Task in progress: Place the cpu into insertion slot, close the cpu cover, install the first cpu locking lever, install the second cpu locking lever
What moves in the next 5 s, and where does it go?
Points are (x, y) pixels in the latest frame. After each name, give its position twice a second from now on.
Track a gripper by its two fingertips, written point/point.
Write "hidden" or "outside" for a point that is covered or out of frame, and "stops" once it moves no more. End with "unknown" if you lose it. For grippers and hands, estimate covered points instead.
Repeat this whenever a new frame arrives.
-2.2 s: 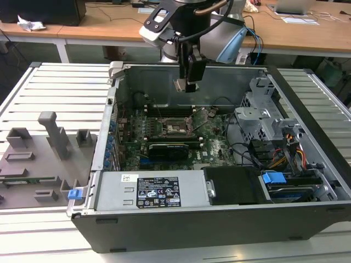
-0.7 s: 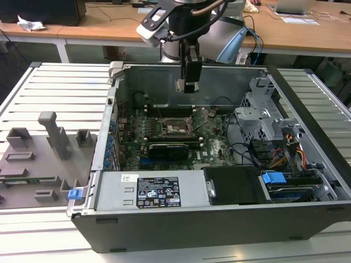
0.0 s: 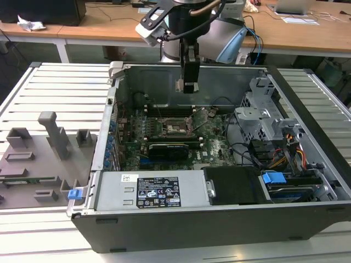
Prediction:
silver cpu chip: (187, 86) (187, 86) (187, 87) (187, 87) (187, 88) (187, 88) (187, 88) (186, 89) (186, 92) (186, 94) (185, 96)
gripper: (188, 93)/(186, 82) (188, 94)/(187, 82) (187, 94)/(187, 82) (187, 94)/(188, 83) (187, 94)/(188, 83) (186, 95)/(188, 83) (186, 95)/(188, 83) (186, 95)/(188, 84) (186, 98)/(188, 86) (186, 101)/(186, 90) (187, 103)/(185, 91)

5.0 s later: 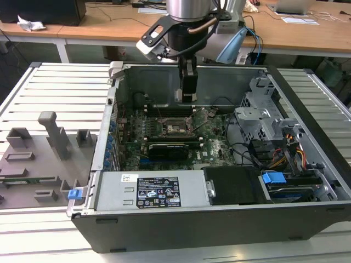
silver cpu chip: (185, 96) (185, 97) (185, 99) (184, 101) (184, 103) (183, 104) (183, 105) (183, 106) (183, 108) stops
gripper: (187, 103)/(185, 91) (186, 104)/(184, 93) (186, 107)/(184, 95) (186, 108)/(183, 97) (186, 110)/(182, 99) (186, 112)/(182, 100) (185, 113)/(182, 101) (185, 114)/(182, 102) (185, 115)/(182, 103) stops

